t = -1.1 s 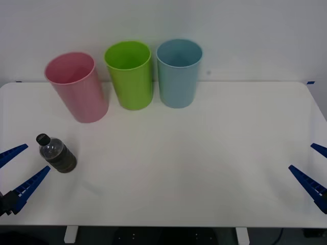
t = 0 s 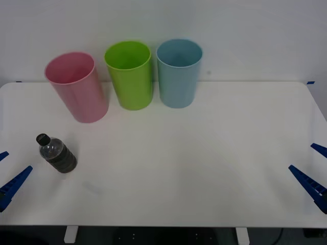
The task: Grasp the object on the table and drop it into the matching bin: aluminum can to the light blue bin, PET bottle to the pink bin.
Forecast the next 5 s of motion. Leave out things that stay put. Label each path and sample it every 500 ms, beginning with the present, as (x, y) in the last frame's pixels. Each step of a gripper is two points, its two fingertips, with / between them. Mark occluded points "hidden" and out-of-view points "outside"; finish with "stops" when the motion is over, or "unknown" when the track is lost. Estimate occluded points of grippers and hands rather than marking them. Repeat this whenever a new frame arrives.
plastic bottle with black cap: (57, 154) (57, 154) (57, 154) (57, 154) (57, 154) (57, 154) (57, 154) (58, 154) (48, 151) (34, 146) (20, 130)
left gripper: (8, 153)/(31, 167) (1, 164)/(17, 178) (9, 165)/(29, 178) (20, 164)/(47, 176) (32, 157)/(58, 169) (41, 151)/(66, 163) (47, 148)/(68, 158) (53, 145)/(70, 154) (45, 140)/(62, 148) (32, 134)/(48, 142) (16, 118)/(32, 125)

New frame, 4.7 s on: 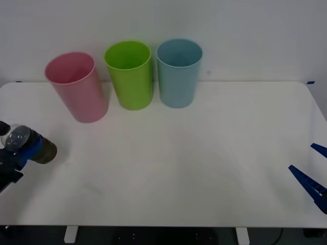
plastic bottle with black cap: (28, 143) (14, 119) (17, 86) (22, 54) (38, 37) (43, 34) (54, 54) (69, 84) (75, 98) stops
left gripper: (25, 131)/(41, 139) (7, 106)/(24, 113) (9, 74)/(25, 79) (14, 43)/(30, 46) (36, 32)/(50, 34) (43, 30)/(57, 32) (41, 33)/(59, 35) (37, 37)/(59, 38) (29, 53)/(53, 56) (16, 79)/(40, 88) (3, 108)/(28, 121)

